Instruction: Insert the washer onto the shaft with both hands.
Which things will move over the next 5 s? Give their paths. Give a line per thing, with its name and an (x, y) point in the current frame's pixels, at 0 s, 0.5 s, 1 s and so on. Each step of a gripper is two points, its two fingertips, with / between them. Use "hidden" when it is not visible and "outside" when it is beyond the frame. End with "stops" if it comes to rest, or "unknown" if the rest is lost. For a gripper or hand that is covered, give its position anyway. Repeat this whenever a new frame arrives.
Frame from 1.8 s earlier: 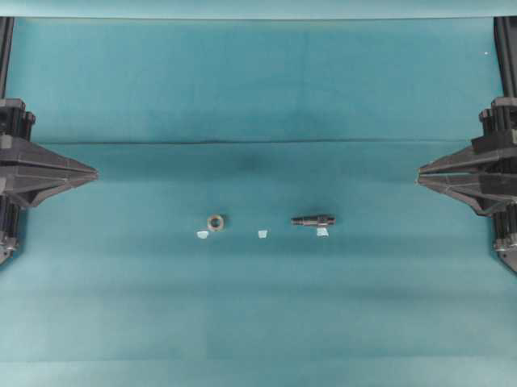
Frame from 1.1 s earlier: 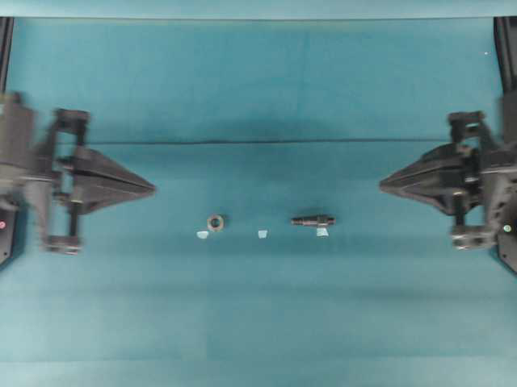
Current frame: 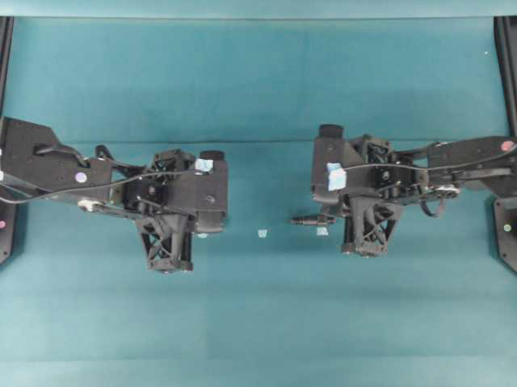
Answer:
robot's left gripper: (219, 224)/(219, 225) (217, 209)/(217, 219) (214, 194)/(214, 241) (218, 199)/(216, 244) (217, 194)/(217, 237) (223, 193)/(224, 236) (222, 198)/(221, 241) (221, 203)/(220, 246) (219, 204)/(217, 248) stops
robot's right gripper: (324, 209)/(324, 209) (320, 218)/(321, 203) (321, 237)/(323, 187) (322, 240)/(322, 191) stops

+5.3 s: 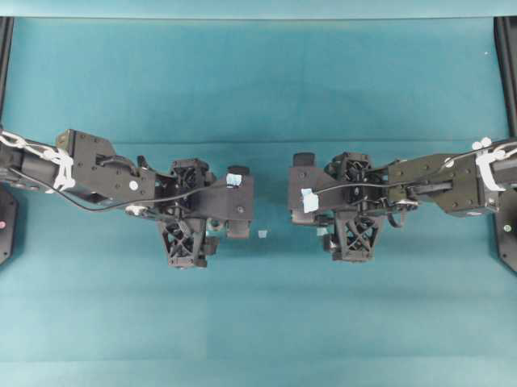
metal ring washer: (215, 223) (215, 223) (215, 223) (214, 224) (214, 228) (219, 233) (229, 231) (239, 229) (243, 230) (246, 232) (259, 233)
dark threaded metal shaft: (313, 220) (312, 220) (309, 218) (309, 218) (310, 221) (309, 227) (309, 232) (308, 236) (306, 238) stops
robot's left gripper: (218, 206)/(216, 249) (221, 220)/(220, 238) (221, 220)/(220, 238) (221, 221)/(220, 239) (225, 217)/(225, 236) (224, 223)/(222, 242) (231, 220)/(229, 241) (243, 218)/(243, 239) (245, 218)/(245, 239) (247, 220)/(247, 241) (261, 223)/(260, 244)
robot's right gripper: (321, 238)/(321, 197) (321, 227)/(321, 208) (319, 217)/(319, 212) (319, 219)/(319, 214) (313, 224)/(314, 219) (312, 226)/(313, 221) (317, 236)/(317, 231) (315, 239)/(316, 234) (312, 242)/(312, 237) stops

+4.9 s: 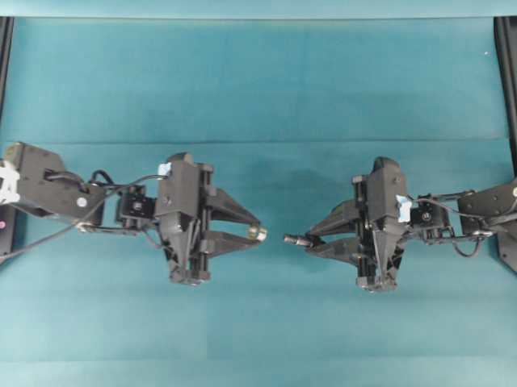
metal ring washer: (257, 233) (269, 235) (272, 238) (274, 239) (279, 241) (284, 244) (286, 246) (284, 245) (280, 244) stops
dark threaded metal shaft: (304, 241) (302, 242) (301, 242) (295, 242) (290, 242) (288, 243) (286, 244) (283, 244) stops
robot's left gripper: (257, 222)/(257, 243) (271, 224)/(271, 246) (274, 228)/(273, 249) (275, 229)/(274, 250) (276, 230)/(276, 251) (283, 232)/(283, 253) (286, 236)/(286, 256) (286, 230)/(286, 263) (284, 215)/(284, 272) (247, 209)/(245, 267) (216, 204)/(212, 262)
robot's right gripper: (311, 244)/(311, 239) (308, 245)/(308, 240) (307, 246)/(307, 241) (300, 246)/(300, 241) (297, 246)/(296, 241) (292, 246)/(292, 241) (287, 247)/(287, 242) stops

